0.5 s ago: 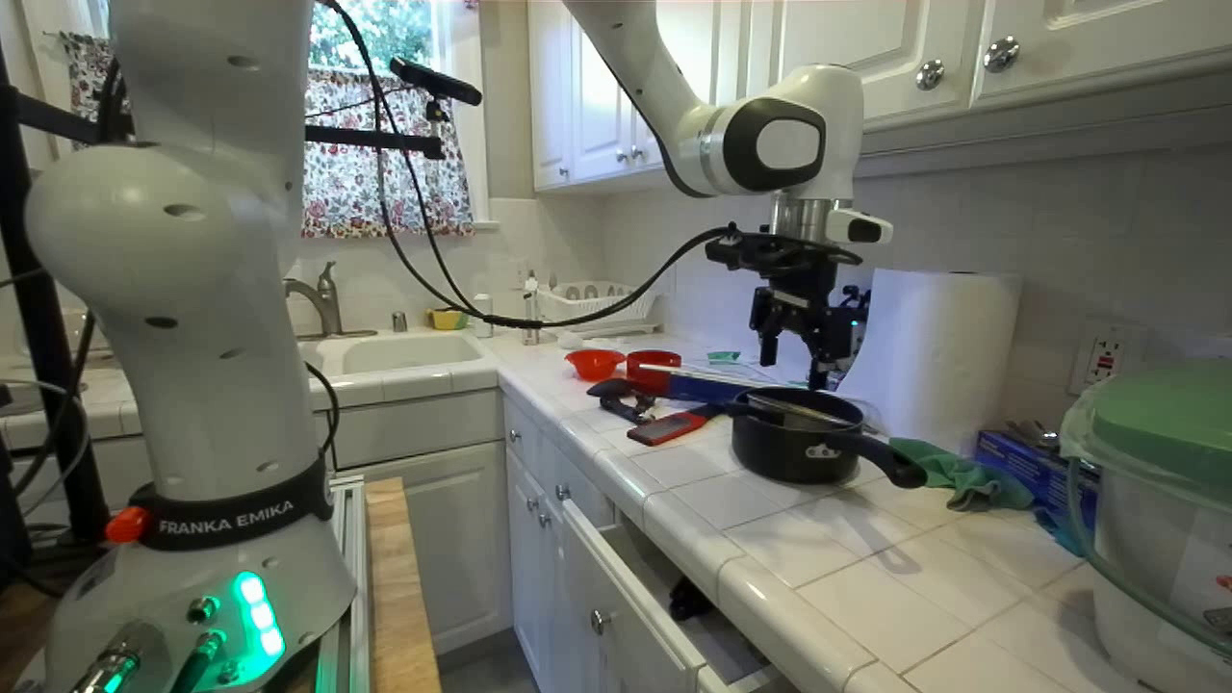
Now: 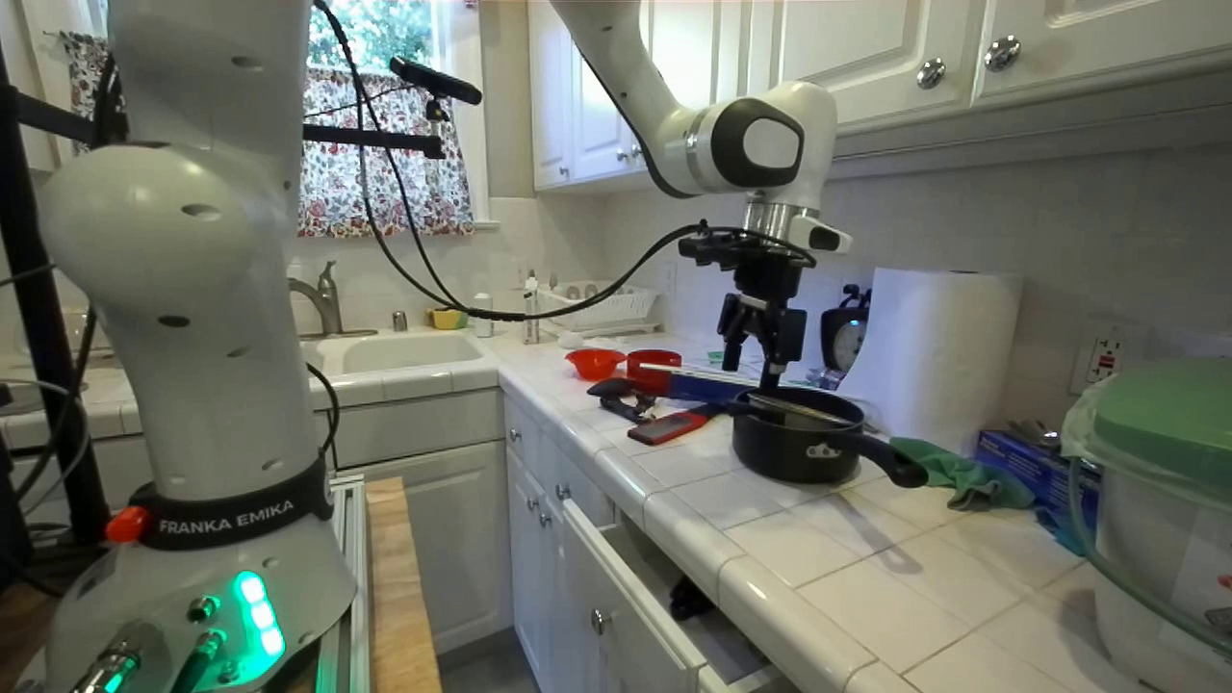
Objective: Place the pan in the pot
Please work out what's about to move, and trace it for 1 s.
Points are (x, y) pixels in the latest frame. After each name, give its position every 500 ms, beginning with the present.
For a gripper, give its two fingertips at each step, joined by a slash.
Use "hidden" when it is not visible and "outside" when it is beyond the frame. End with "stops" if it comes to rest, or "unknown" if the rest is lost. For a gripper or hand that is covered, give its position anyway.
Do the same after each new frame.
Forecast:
gripper: (768, 392)/(732, 373) (760, 350)/(731, 337) (775, 309)/(748, 305)

